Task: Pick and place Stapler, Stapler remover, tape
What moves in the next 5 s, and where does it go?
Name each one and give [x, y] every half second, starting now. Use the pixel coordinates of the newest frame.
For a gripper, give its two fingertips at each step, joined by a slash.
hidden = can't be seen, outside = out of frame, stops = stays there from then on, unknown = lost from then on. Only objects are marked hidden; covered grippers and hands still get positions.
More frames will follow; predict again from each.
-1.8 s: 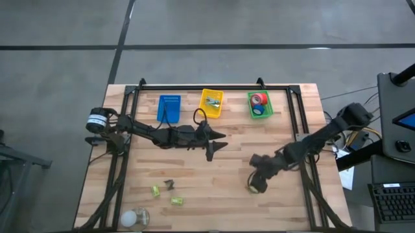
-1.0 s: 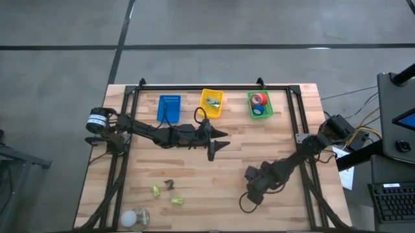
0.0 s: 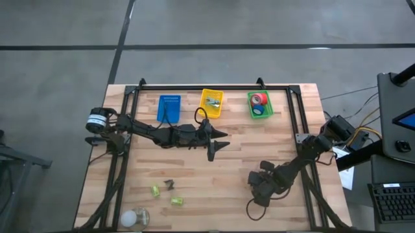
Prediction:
small green staple box: hidden [244, 159] [239, 145] [237, 141] [237, 141] [236, 141] hidden hidden hidden hidden hidden
robot's left gripper: [228, 134]/[230, 141] [228, 134]/[230, 141] [229, 135]/[231, 141] [232, 135]/[235, 142] [234, 136]/[236, 141] [234, 138]/[235, 139] [224, 128]/[225, 130] [185, 104]/[187, 106] [174, 99]/[176, 100] [172, 103]/[176, 105] [178, 114]/[184, 118]
robot's right gripper: [256, 186]/[257, 182] [246, 163]/[247, 159] [241, 147]/[242, 142] [238, 141]/[239, 137] [237, 143]/[239, 139] [236, 145]/[238, 139] [240, 151]/[243, 142] [243, 146]/[246, 138] stops

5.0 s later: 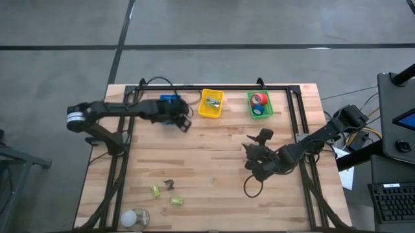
small green staple box: [177, 201] [177, 201] [177, 201] [178, 203] [179, 205] [178, 205] [179, 196] [184, 183] [187, 187] hidden hidden
robot's left gripper: [178, 114]/[184, 118] [190, 144]/[193, 152] [188, 177]/[188, 186] [183, 194]/[182, 203] [183, 203]/[182, 212] [183, 204]/[182, 210] [191, 187]/[192, 193] [192, 172]/[193, 174] [188, 183]/[189, 193] [188, 183]/[189, 194] [191, 179]/[191, 183]
robot's right gripper: [244, 144]/[247, 136] [244, 144]/[247, 136] [244, 141]/[248, 134] [244, 137]/[248, 131] [243, 135]/[247, 128] [243, 135]/[247, 129] [243, 136]/[247, 130] stops

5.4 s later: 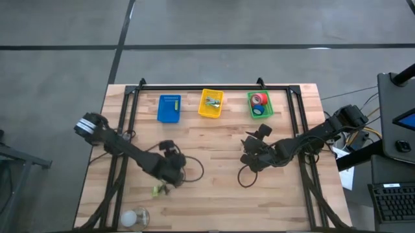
robot's left gripper: [182, 155]/[183, 161] [169, 112]/[173, 116] [168, 101]/[173, 104] [171, 101]/[175, 104] [171, 102]/[175, 104] [168, 101]/[172, 103] [167, 101]/[174, 105] [166, 109]/[174, 114] [169, 148]/[173, 156] [156, 178]/[161, 186] [157, 187]/[162, 196]

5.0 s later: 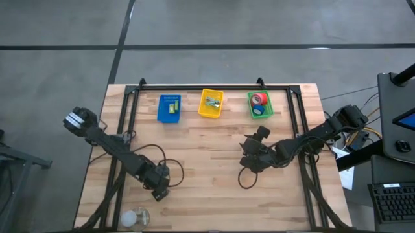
black staple remover: hidden hidden hidden [183, 163] [193, 148] [203, 120] [208, 108] [212, 106] [215, 104] stops
robot's left gripper: [157, 187]/[162, 196] [161, 187]/[165, 195] [166, 188]/[166, 189] [176, 170]/[176, 172] [195, 142]/[196, 143] [203, 115]/[204, 116] [208, 102]/[209, 103] [211, 102]/[213, 104] [204, 114]/[207, 119] [187, 154]/[191, 166] [163, 179]/[169, 190]

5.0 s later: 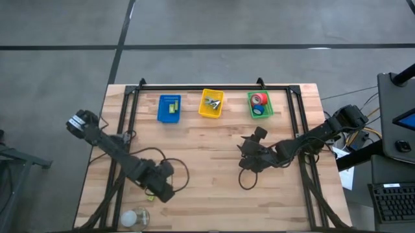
small green staple box: [152, 195] hidden hidden hidden hidden hidden hidden hidden [172, 116] hidden hidden
robot's left gripper: [163, 179]/[169, 190] [151, 190]/[158, 199] [152, 193]/[159, 202] [150, 195]/[155, 203] [158, 189]/[160, 193] [172, 163]/[173, 168] [172, 119]/[175, 122] [168, 105]/[173, 108] [169, 106]/[175, 110] [188, 121]/[188, 121] [186, 137]/[186, 137]
robot's right gripper: [238, 145]/[241, 138] [237, 145]/[241, 138] [237, 145]/[240, 138] [236, 145]/[240, 138] [236, 145]/[240, 138] [235, 146]/[239, 138] [236, 146]/[239, 138] [236, 146]/[239, 139] [236, 146]/[239, 139] [238, 146]/[239, 145] [254, 146]/[254, 146]

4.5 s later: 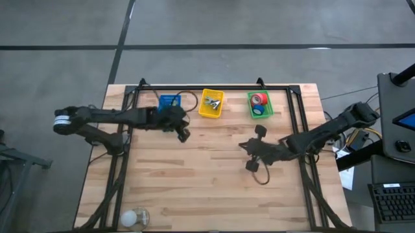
robot's left gripper: [188, 121]/[188, 121] [186, 137]/[186, 137] [179, 137]/[179, 137] [173, 134]/[173, 135] [170, 135]/[170, 136] [166, 133]/[166, 134] [166, 140]/[166, 140] stops
robot's right gripper: [238, 146]/[239, 145] [254, 146]/[254, 146] [263, 140]/[263, 140] [266, 140]/[266, 140] [267, 143]/[267, 143] [265, 147]/[265, 147] stops

